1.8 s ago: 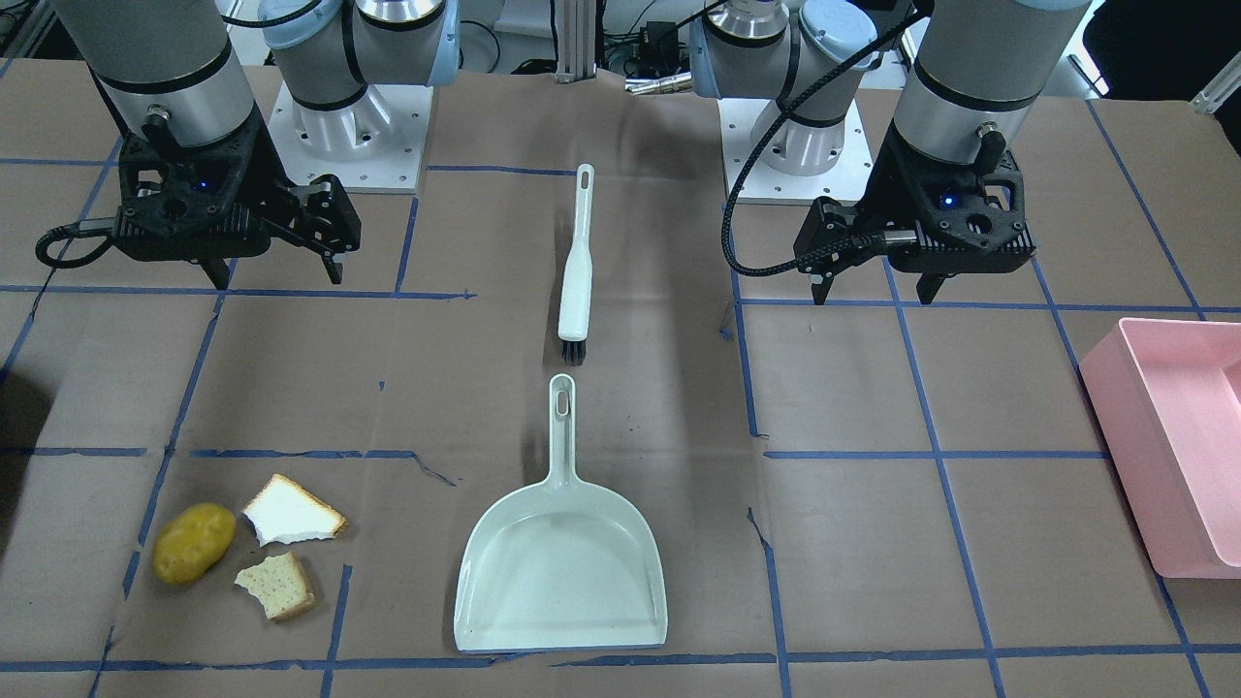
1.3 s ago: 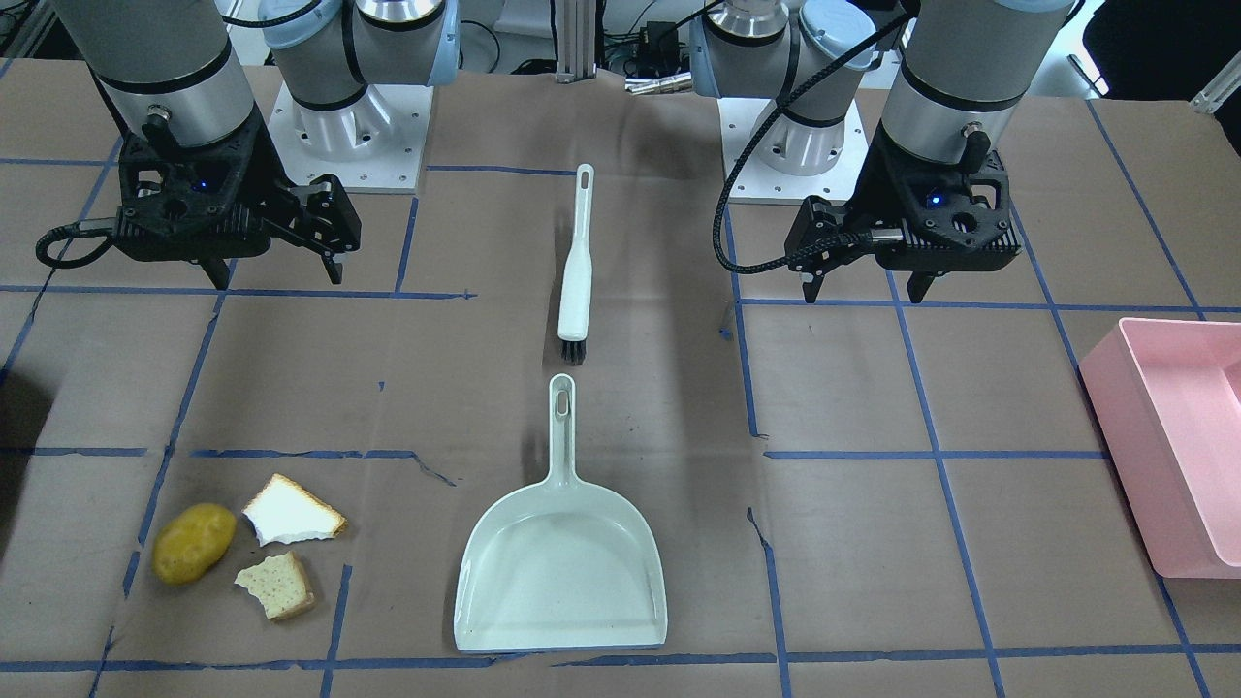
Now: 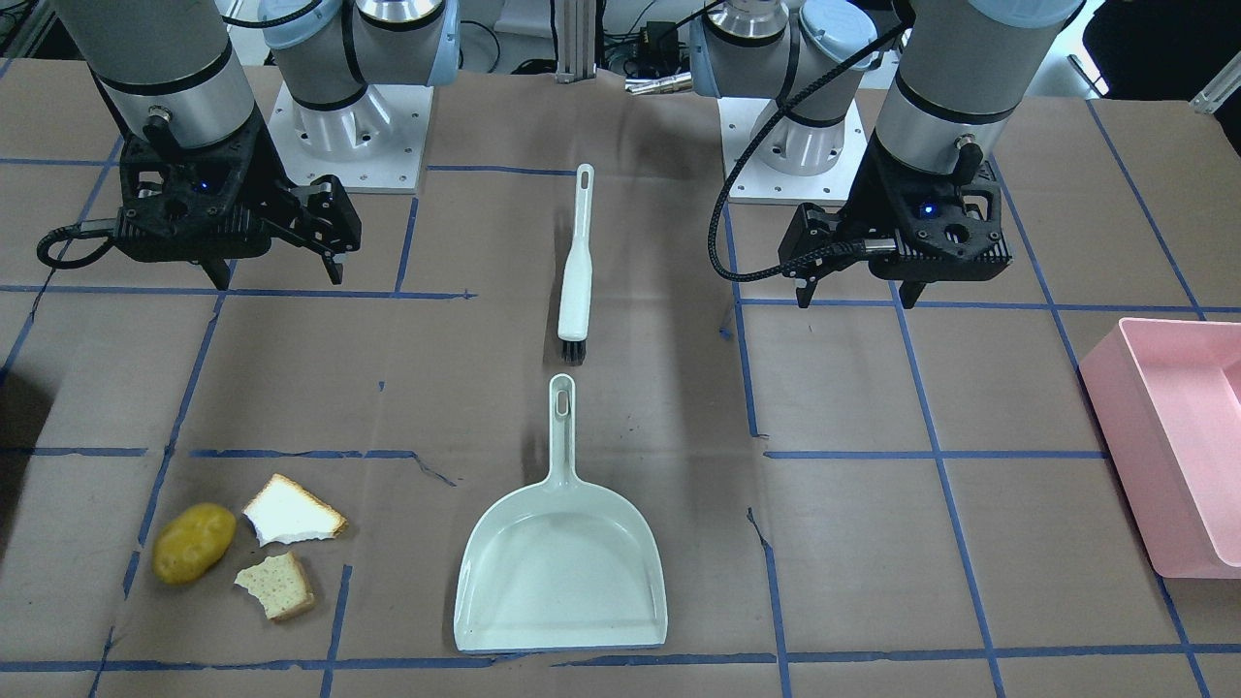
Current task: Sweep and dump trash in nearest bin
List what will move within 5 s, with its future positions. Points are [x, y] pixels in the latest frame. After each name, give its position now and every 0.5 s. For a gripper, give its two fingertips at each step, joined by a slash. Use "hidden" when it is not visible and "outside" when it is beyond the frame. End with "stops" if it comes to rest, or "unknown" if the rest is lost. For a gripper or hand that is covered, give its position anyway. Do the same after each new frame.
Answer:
robot's left gripper: [900, 301]/[806, 301] [841, 291]/[750, 292] [715, 276]/[633, 271] [685, 268]/[613, 264] [656, 242]/[589, 237] [621, 235]/[557, 230] [610, 236]/[549, 228] [608, 235]/[552, 228] [604, 234]/[556, 227] [594, 234]/[574, 231] [597, 225]/[580, 223]

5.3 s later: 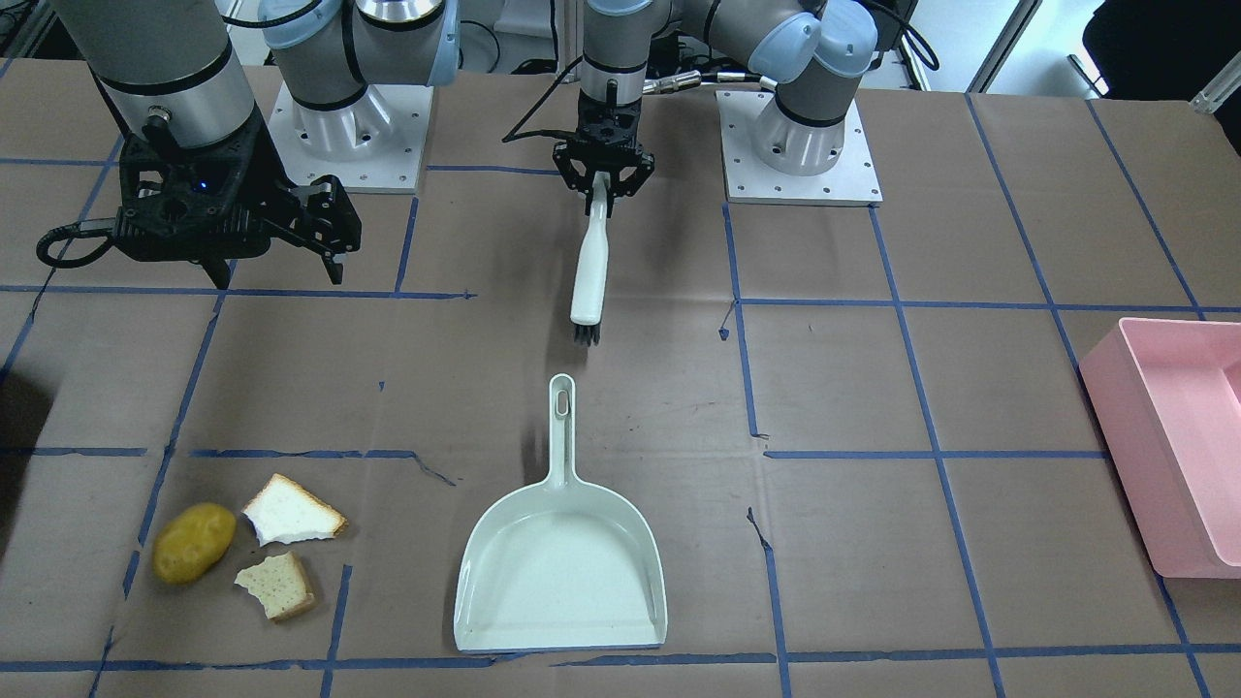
white hand brush: [591, 254] [672, 244] [730, 257] [786, 273] [842, 290] [851, 295] stops
robot's left gripper: [607, 216]/[591, 215] [680, 193]/[661, 194] [741, 187]/[720, 190] [790, 198]/[767, 200] [833, 205]/[811, 207] [836, 214]/[814, 217] [840, 218]/[818, 220] stops
robot's right gripper: [335, 279]/[230, 283] [338, 278]/[233, 282] [355, 298]/[250, 304] [458, 365]/[358, 378] [565, 422]/[477, 435] [599, 443]/[519, 451] [600, 460]/[524, 466] [596, 456]/[522, 456] [599, 451]/[525, 450] [589, 455]/[533, 454] [572, 460]/[546, 460]

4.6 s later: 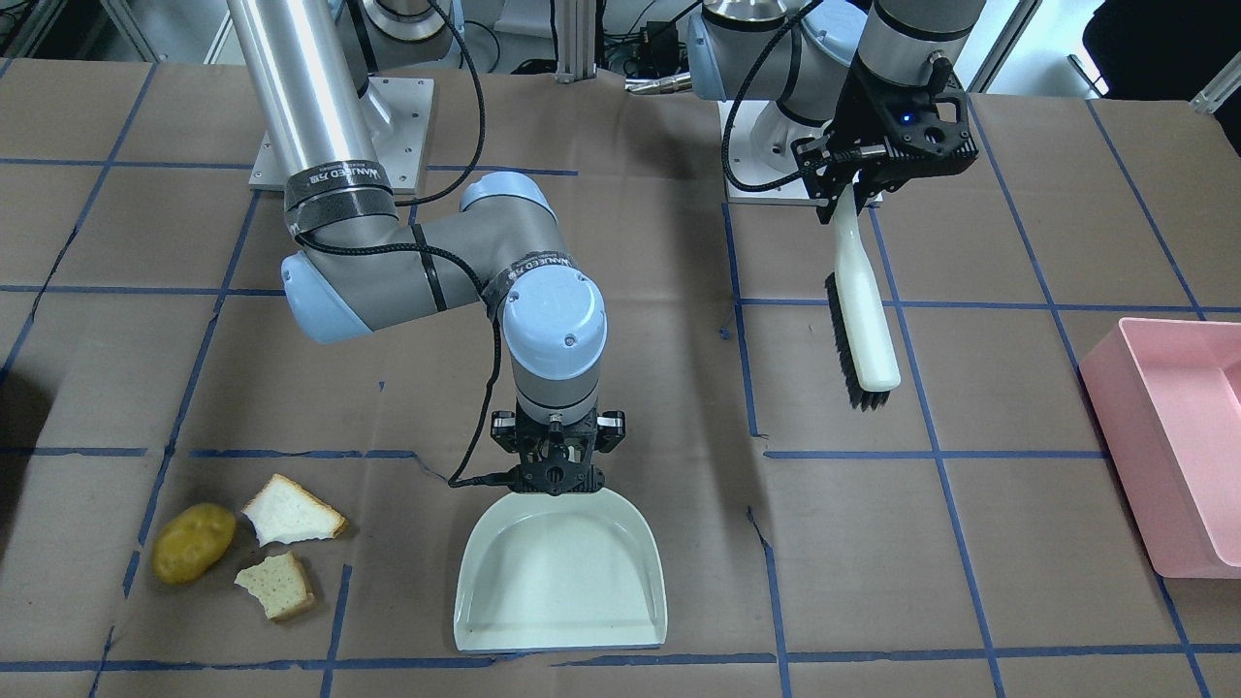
white hand brush: [859, 301] [860, 300] [861, 299] [860, 299] [858, 299] [856, 299] [836, 308] [794, 330] [751, 352] [609, 417] [480, 475]
pale green dustpan: [560, 551] [537, 545] [514, 540] [434, 532] [297, 521] [160, 510] [73, 512] [51, 529] [29, 546] [39, 551] [51, 554]
robot's left gripper: [846, 218]/[823, 220] [848, 217]/[825, 219] [847, 216]/[825, 218] [848, 214]/[825, 217] [848, 213]/[826, 216] [847, 217]/[824, 219] [840, 220]/[818, 222] [830, 229]/[808, 230] [764, 268]/[742, 266] [638, 334]/[615, 331] [492, 387]/[469, 385]
robot's right gripper: [585, 456]/[536, 456] [572, 460]/[546, 460] [557, 446]/[529, 447] [467, 414]/[436, 419] [297, 412]/[264, 425] [80, 410]/[46, 432] outside outside outside outside outside

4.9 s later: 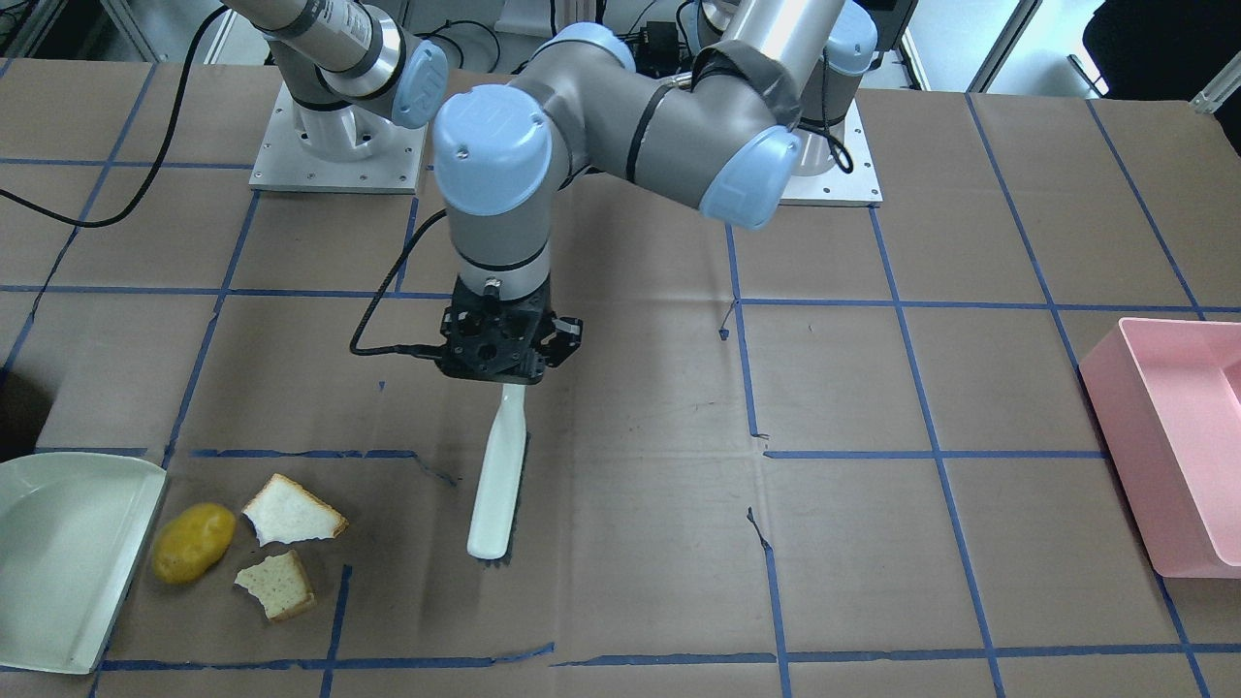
white hand brush: [500, 467] [427, 495] [357, 522] [362, 527] [332, 523] [293, 520] [237, 520] [203, 510] [183, 495] [261, 503] [345, 512]
pale green dustpan: [49, 554] [58, 553] [68, 551] stops
yellow potato: [194, 543] [194, 543] [194, 543] [194, 543] [192, 544] [186, 541] [172, 527] [160, 519] [148, 514] stops
triangular white bread slice: [293, 510] [293, 510] [293, 510] [293, 510] [276, 508] [262, 505] [258, 503] stops
small torn bread piece: [277, 584] [277, 584] [277, 584] [277, 584] [271, 584] [256, 583] [218, 579] [203, 577] stops
robot's left gripper: [530, 377]/[507, 375] [419, 413]/[396, 413] [377, 440]/[354, 441] [381, 450]/[359, 452] [357, 452]/[335, 454] [308, 440]/[284, 442] [247, 442]/[222, 444] [202, 429]/[176, 431] [183, 414]/[156, 417] [309, 412]/[286, 416] [348, 442]/[327, 447]

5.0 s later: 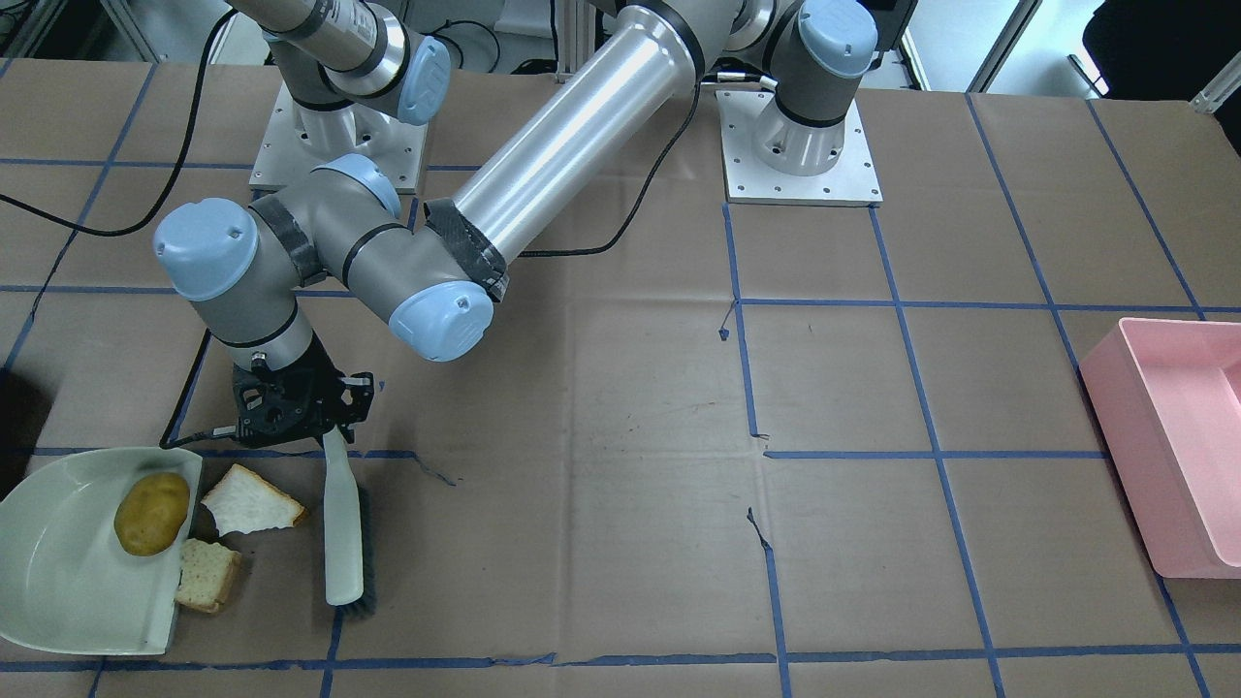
white hand brush: [345, 512] [277, 504] [211, 496] [169, 490] [132, 486] [129, 494] [186, 478] [317, 431] [440, 363] [552, 273] [575, 241]
pale green dustpan: [76, 549] [76, 548] [76, 547] [78, 547] [80, 547] [87, 545] [96, 543] [107, 538] [105, 516] [90, 476] [58, 438]
yellow potato: [151, 512] [125, 507] [100, 503] [79, 513] [61, 521] [67, 520] [76, 517] [90, 512] [88, 489] [71, 447] hidden
triangular white bread slice: [252, 502] [222, 494] [192, 487] [166, 489] [143, 491] [152, 494] [162, 493] [174, 486] [175, 464] [165, 425] hidden
small torn bread piece: [204, 574] [199, 575] [192, 576] [160, 587] [133, 597] [141, 592] [151, 586] [163, 579] [159, 558] [141, 522] hidden
robot's left gripper: [348, 442]/[327, 447] [287, 441]/[264, 445] [223, 420]/[199, 422] [169, 422]/[143, 423] [137, 400]/[110, 399] [120, 395]/[91, 395] [183, 423]/[155, 423] [319, 378]/[294, 380] [451, 288]/[430, 291] [551, 210]/[532, 213] [582, 170]/[565, 172]

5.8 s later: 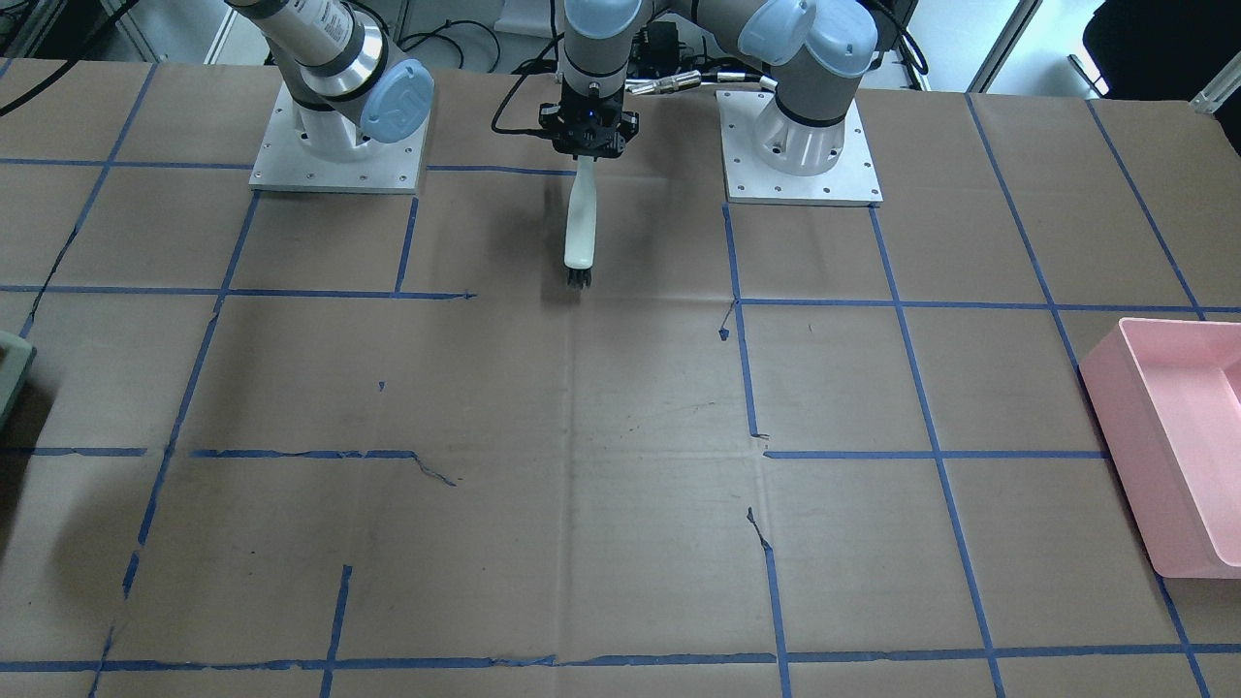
robot's left gripper: [592, 159]/[576, 157] [593, 163]/[576, 161] [588, 167]/[572, 166] [582, 171]/[565, 170] [576, 173]/[567, 173] [582, 174]/[562, 173] [588, 175]/[556, 173] [590, 175]/[544, 171] [606, 187]/[547, 176] [698, 191]/[628, 183] [849, 191]/[767, 187]

